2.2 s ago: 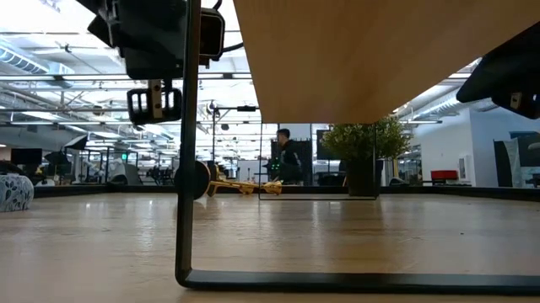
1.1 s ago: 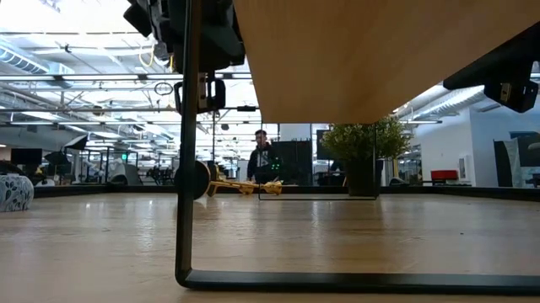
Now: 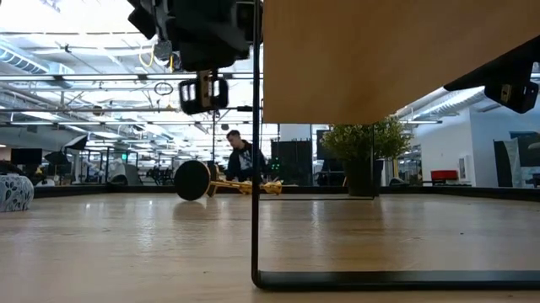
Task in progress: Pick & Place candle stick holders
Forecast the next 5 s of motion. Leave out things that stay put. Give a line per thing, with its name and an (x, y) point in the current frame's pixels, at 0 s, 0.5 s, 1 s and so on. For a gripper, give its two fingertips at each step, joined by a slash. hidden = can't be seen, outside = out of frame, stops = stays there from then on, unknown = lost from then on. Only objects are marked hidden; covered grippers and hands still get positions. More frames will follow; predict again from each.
robot's left gripper: (238, 51)/(238, 51) (160, 34)/(160, 34) (22, 71)/(22, 70) outside outside/(48, 137) outside/(28, 163) outside outside/(7, 210) outside/(35, 200) (149, 70)/(173, 31) outside
robot's right gripper: (450, 87)/(450, 87) (452, 93)/(452, 93) (430, 15)/(430, 15) outside outside outside outside outside outside outside outside

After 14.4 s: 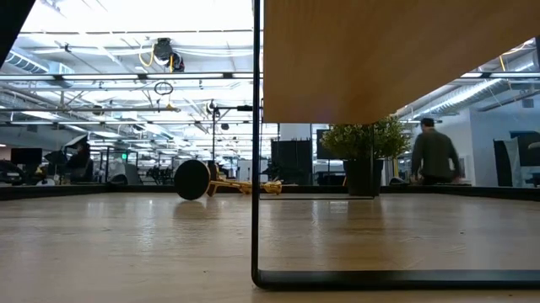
robot's left gripper: outside outside outside outside outside (167, 16)/outside (180, 8)/outside outside outside outside outside
robot's right gripper: outside outside outside outside outside outside outside outside/(380, 19) (378, 37)/(386, 59) (379, 61)/(390, 80) (376, 61)/(387, 80)

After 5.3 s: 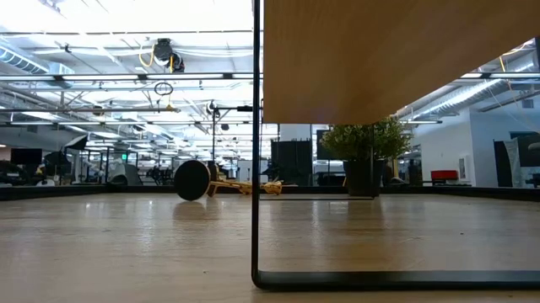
robot's left gripper: outside outside outside outside outside (187, 40)/(214, 22) (203, 85)/(220, 79) (215, 146)/(219, 139) (233, 169)/(241, 164) (235, 171)/(240, 170) (220, 184)/(225, 183)
robot's right gripper: (374, 69)/(384, 88) (371, 64)/(383, 89) (371, 67)/(384, 90) (378, 59)/(391, 84) (384, 27)/(394, 60) outside outside outside outside stops

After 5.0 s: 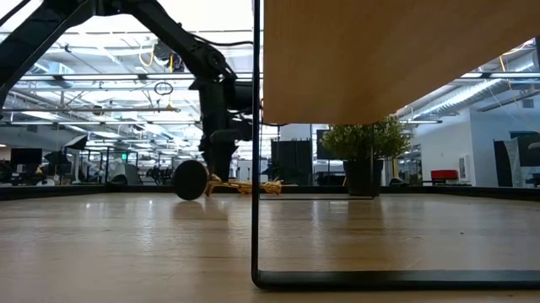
gold candlestick with black-bottomed base: (206, 183) (197, 183) (217, 182) (222, 182) (219, 182) (216, 182) (212, 182) (208, 182) stops
gold candlestick: (240, 184) (235, 184) (239, 184) (242, 184) (242, 184) (242, 184) (242, 184) (242, 184) (242, 182) (241, 175) (240, 169)
robot's left gripper: (220, 184)/(225, 183) (219, 185)/(220, 185) (224, 159)/(224, 159) (241, 146)/(241, 145) (243, 171)/(250, 167) (248, 182)/(252, 181) (243, 186)/(246, 186) (235, 168)/(237, 168) (243, 183)/(246, 183) (236, 196)/(237, 196) (243, 164)/(244, 164)

